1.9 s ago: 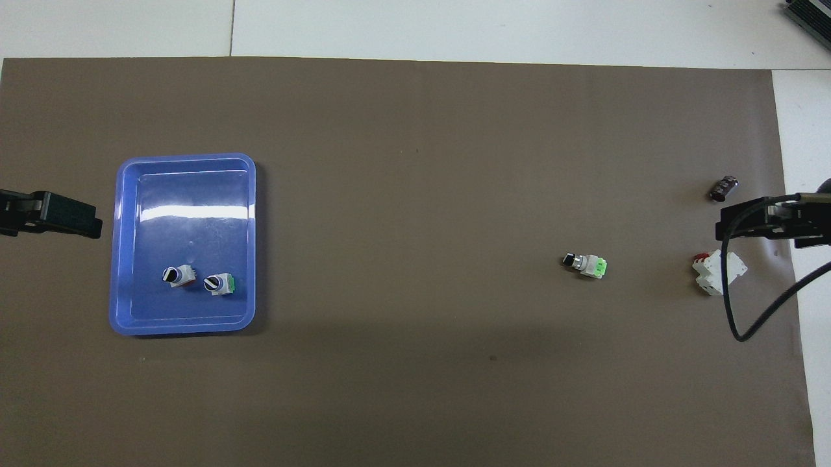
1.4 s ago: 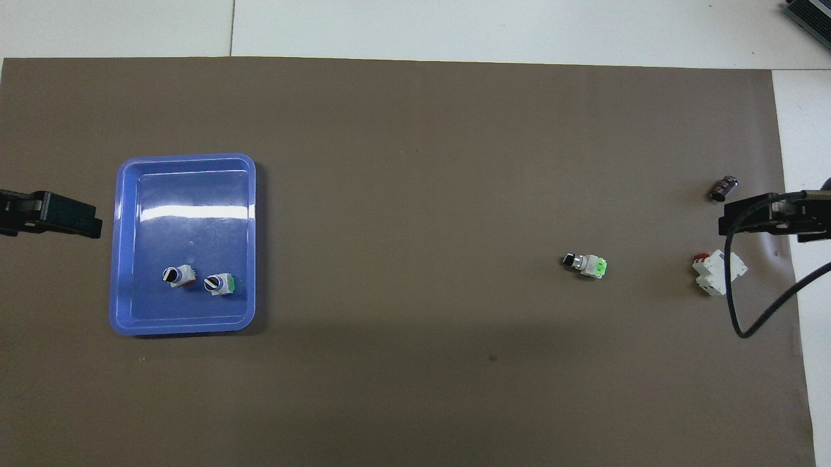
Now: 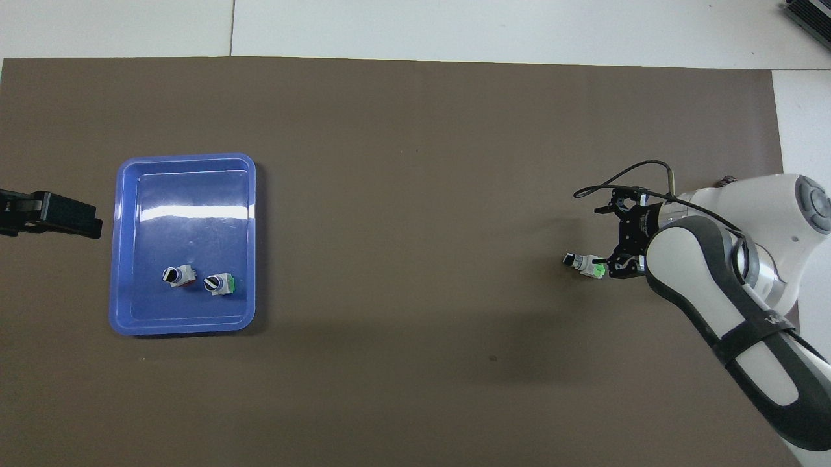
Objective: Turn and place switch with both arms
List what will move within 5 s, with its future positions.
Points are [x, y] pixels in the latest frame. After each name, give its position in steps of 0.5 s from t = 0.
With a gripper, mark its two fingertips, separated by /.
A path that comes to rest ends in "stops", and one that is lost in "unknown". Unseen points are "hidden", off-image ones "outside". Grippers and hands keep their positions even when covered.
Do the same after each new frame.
white and green rotary switch with black knob: [587, 265] [587, 265] [587, 267] [572, 268] [514, 254] [439, 246] [371, 256] [324, 264] [306, 268] [298, 270] [292, 265]
robot's left gripper: [92, 228]/[14, 226] [92, 228]/[15, 227] [92, 228]/[15, 227] [92, 228]/[15, 227] [98, 228]/[21, 227] [140, 216]/[73, 238] [161, 159]/[127, 229] [204, 174]/[204, 248] [212, 205]/[234, 268] [237, 244]/[259, 302] [250, 274]/[260, 314]
robot's right gripper: [594, 259]/[595, 213] [587, 282]/[590, 238] [584, 284]/[583, 252] [577, 283]/[574, 263] [508, 262]/[503, 239] [436, 259]/[433, 233] [355, 271]/[354, 243] [316, 277]/[317, 247] [297, 283]/[298, 253] [292, 286]/[293, 256] [281, 281]/[285, 250]

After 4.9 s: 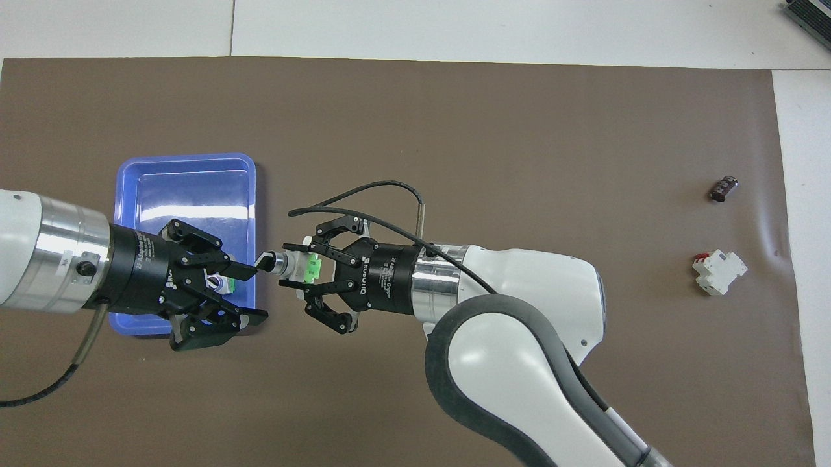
robot's left gripper: [250, 274]/[260, 315] [244, 263]/[253, 300] [244, 247]/[254, 283] [255, 244]/[264, 271] [261, 256]/[263, 263] [261, 256]/[263, 262] [265, 253]/[267, 259] [267, 250]/[269, 257] [270, 248]/[272, 254] stops

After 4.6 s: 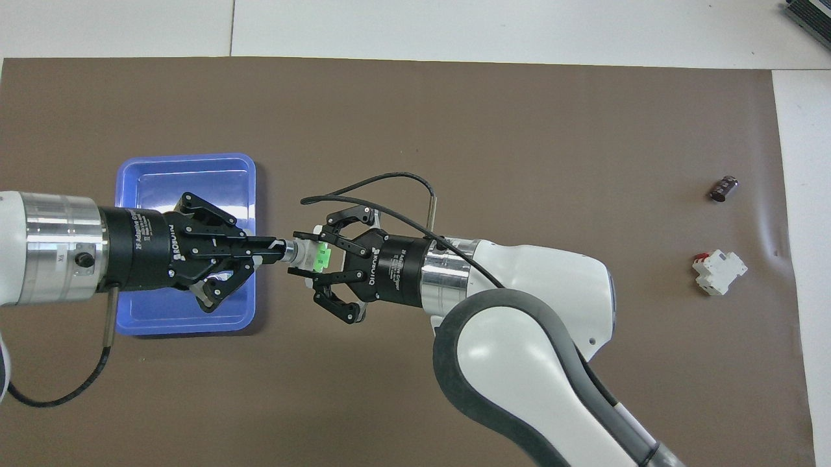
white and green rotary switch with black knob: [301, 253] [301, 253] [301, 253] [304, 254] [302, 268] [301, 280] [299, 286] [303, 291] [313, 304] [286, 307] [224, 278]
robot's left gripper: [272, 244]/[275, 252] [274, 243]/[277, 251] [274, 243]/[277, 251] [278, 245]/[279, 254] [283, 258]/[280, 266] [283, 273]/[278, 280] [280, 281]/[275, 286] [293, 294]/[288, 300] [303, 305]/[297, 310] [275, 310]/[269, 314] [207, 282]/[200, 283]
robot's right gripper: [291, 269]/[295, 238] [291, 269]/[296, 238] [291, 269]/[296, 238] [293, 271]/[298, 240] [294, 283]/[298, 252] [291, 295]/[295, 265] [289, 301]/[292, 271] [287, 306]/[292, 262] [297, 318]/[301, 247] [345, 300]/[344, 227] [456, 291]/[425, 238]

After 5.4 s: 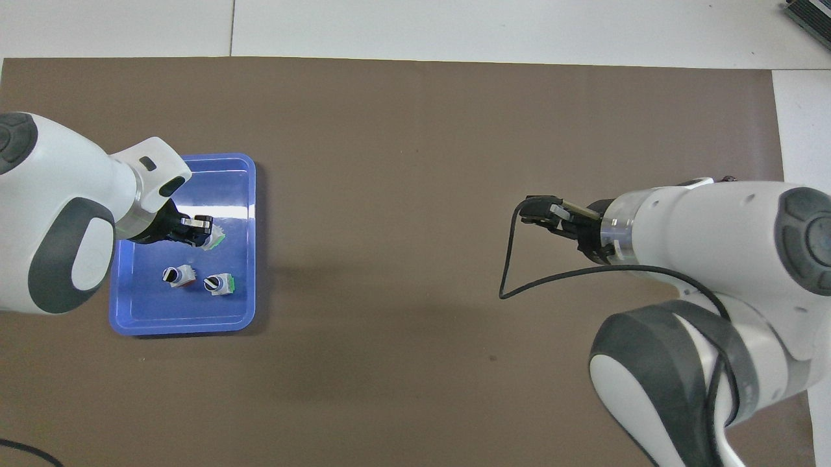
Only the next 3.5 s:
robot's left gripper: [198, 237]/[192, 237] [195, 231]/[189, 230] [206, 220]/[164, 210] [181, 210]/[121, 203] [125, 221]/[52, 214] [83, 208]/[4, 203] [87, 210]/[8, 212] [88, 217]/[10, 219]
robot's right gripper: [580, 240]/[528, 215] [724, 223]/[661, 204] [798, 235]/[724, 216] [795, 242]/[720, 225] [792, 240]/[718, 226] [804, 237]/[729, 229] [803, 237]/[728, 230] [813, 239]/[737, 230]

